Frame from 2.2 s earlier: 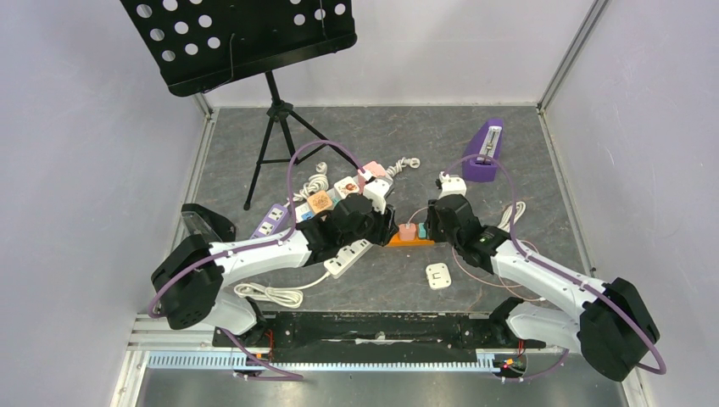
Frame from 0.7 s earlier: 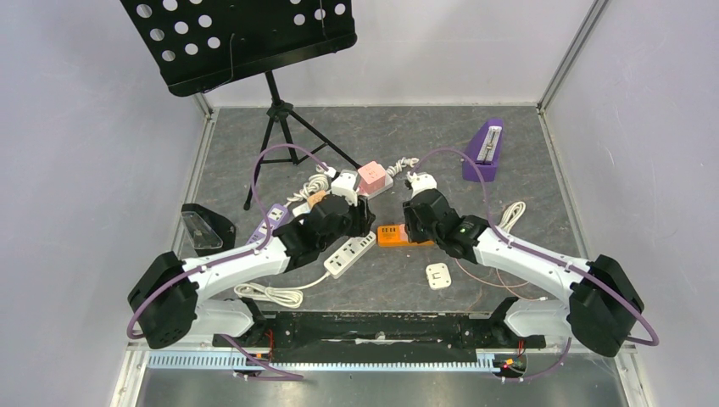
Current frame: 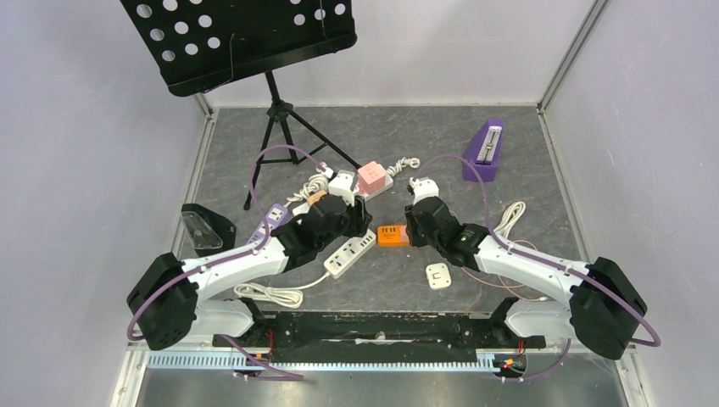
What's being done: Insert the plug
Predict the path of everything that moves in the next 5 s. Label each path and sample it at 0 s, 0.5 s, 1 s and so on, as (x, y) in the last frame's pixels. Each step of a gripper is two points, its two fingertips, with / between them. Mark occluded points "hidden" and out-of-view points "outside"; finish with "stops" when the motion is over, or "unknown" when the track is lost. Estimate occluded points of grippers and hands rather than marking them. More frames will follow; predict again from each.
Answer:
orange power strip with pink and teal chargers: (407, 236) (407, 236) (407, 236) (414, 234) (424, 228) (439, 214) stops
robot's left gripper: (357, 212)/(371, 216) (360, 215)/(374, 218) (375, 225)/(388, 227) (385, 225)/(394, 226) (400, 218)/(408, 218) (411, 205)/(420, 206) (365, 184)/(385, 185) (292, 212)/(307, 206) (277, 228)/(291, 221) (273, 224)/(288, 215) (282, 216)/(297, 208)
robot's right gripper: (407, 230)/(413, 228) (404, 221)/(418, 217) (435, 242)/(446, 240) (437, 249)/(446, 249) (442, 235)/(450, 235) (449, 216)/(462, 219) (447, 218)/(467, 220) (378, 229)/(401, 216) (343, 232)/(369, 214) (339, 222)/(365, 215) (346, 212)/(369, 205)

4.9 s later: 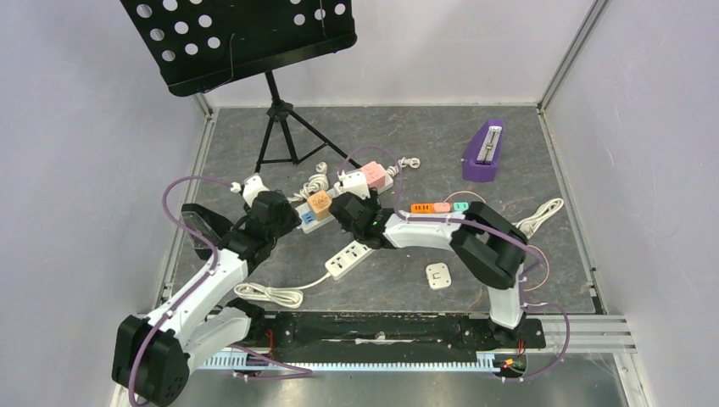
blue plug adapter: hidden (354, 216) (353, 229) (340, 236) (330, 236) (336, 237) hidden hidden hidden hidden hidden
robot's left gripper: (280, 220)/(295, 212) (303, 191)/(319, 187) (336, 216)/(346, 216) (341, 236)/(348, 237) (343, 239)/(345, 239) (335, 226)/(338, 228) (346, 248)/(349, 251) (342, 251)/(345, 254) (333, 233)/(337, 236) (295, 199)/(299, 200) (291, 201)/(296, 202)
robot's right gripper: (348, 215)/(370, 209) (346, 217)/(367, 204) (341, 246)/(351, 220) (331, 249)/(338, 219) (326, 255)/(336, 216) (363, 244)/(386, 215) (387, 245)/(417, 228) (392, 242)/(422, 225) (379, 262)/(404, 250) (328, 275)/(349, 249) (335, 270)/(348, 246)

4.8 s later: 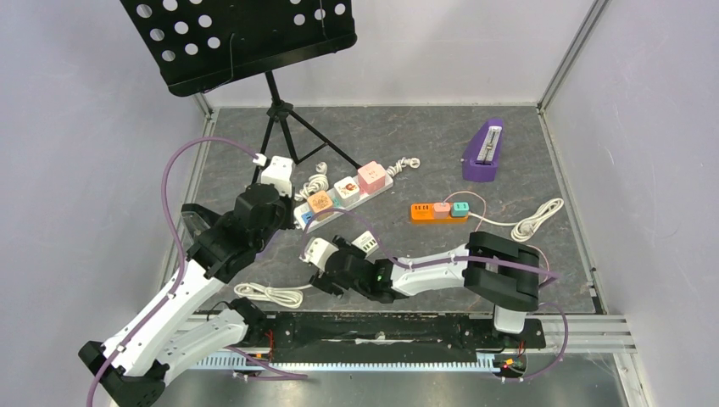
small white power strip: (352, 256) (373, 244) (377, 242) (377, 242) (377, 242) (377, 242) (377, 242) (377, 242) (382, 244) (386, 247) (388, 247)
robot's left gripper: (289, 200)/(294, 201) (312, 211)/(316, 213) (351, 234)/(354, 236) (367, 232)/(369, 235) (359, 241)/(361, 244) (361, 241)/(363, 244) (363, 240)/(365, 244) (363, 242)/(365, 246) (369, 244)/(371, 247) (376, 245)/(379, 248) (374, 247)/(378, 250)
robot's right gripper: (328, 277)/(343, 251) (355, 263)/(368, 240) (383, 235)/(408, 218) (420, 229)/(451, 221) (425, 224)/(458, 218) stops

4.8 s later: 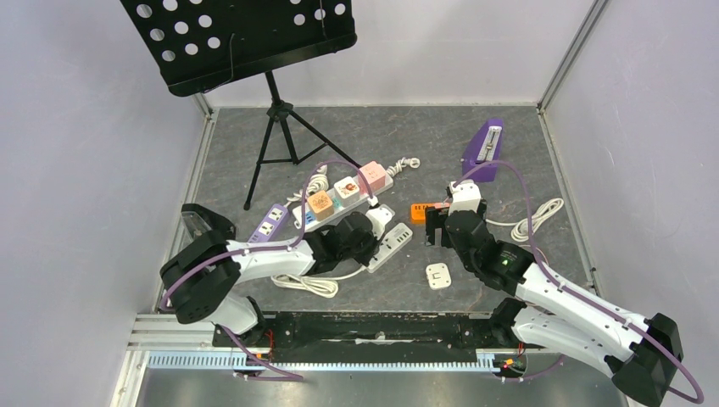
white square plug adapter: (438, 275) (438, 275) (438, 275) (439, 276) (442, 281) (443, 288) (443, 291) (443, 291) (443, 291) (418, 236) (400, 196)
robot's left gripper: (374, 247)/(377, 250) (370, 240)/(382, 251) (363, 228)/(376, 239) (341, 205)/(363, 217) (333, 207)/(357, 219) (332, 207)/(360, 220) (336, 208)/(362, 223) (334, 210)/(361, 223) (335, 211)/(362, 224) (338, 210)/(364, 225) (353, 192)/(376, 207)
robot's right gripper: (428, 223)/(461, 218) (426, 224)/(459, 219) (421, 233)/(454, 225) (424, 269)/(455, 260) (427, 267)/(444, 262) (411, 238)/(433, 231) (427, 276)/(457, 266) (432, 293)/(461, 284) (435, 298)/(455, 288) (411, 244)/(432, 240) (390, 184)/(405, 191)

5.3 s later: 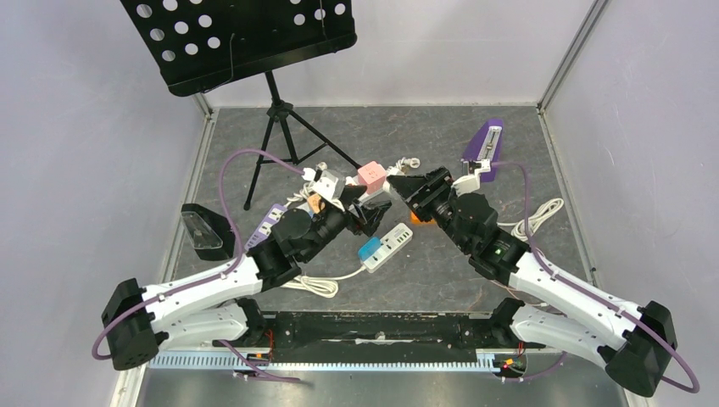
white square plug adapter: (393, 181) (392, 175) (390, 174) (377, 184) (367, 226) (364, 242) (363, 248) (363, 251) (362, 251) (358, 242) (356, 241)
robot's left gripper: (368, 187)/(390, 201) (379, 175)/(399, 188) (396, 179)/(397, 179) (371, 183)/(373, 185) (361, 230)/(362, 232) (357, 249)/(358, 252) (356, 252)/(357, 254) (355, 255)/(356, 257) (355, 255)/(355, 258) (361, 245)/(364, 259) (360, 243)/(362, 253)
robot's right gripper: (390, 178)/(399, 189) (392, 168)/(395, 182) (393, 169)/(395, 184) (405, 185)/(421, 187) (384, 228)/(399, 192) (380, 261)/(377, 230) (372, 251)/(372, 250) (374, 265)/(369, 232) (367, 250)/(367, 248) (362, 242)/(362, 238) (362, 242)/(361, 239)

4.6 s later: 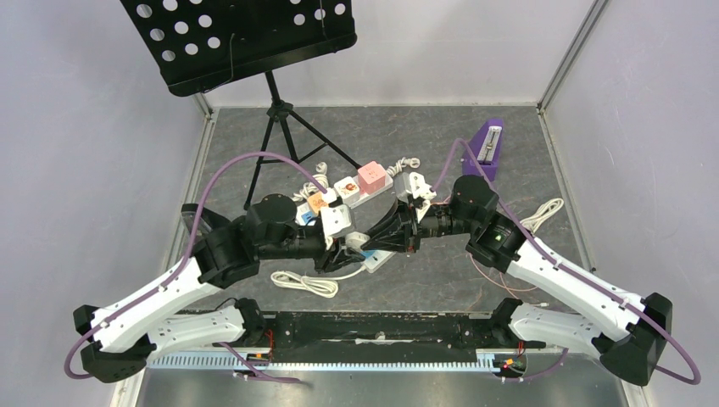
robot's left gripper: (362, 245)/(365, 257) (360, 246)/(362, 251) (358, 235)/(360, 240) (332, 212)/(336, 215) (284, 196)/(288, 198) (275, 218)/(279, 220) (264, 226)/(268, 228) (265, 223)/(269, 225) (267, 225)/(270, 227) stops
robot's right gripper: (362, 242)/(361, 238) (362, 243)/(361, 239) (361, 248)/(362, 219) (368, 223)/(383, 198) (372, 230)/(390, 211) stops

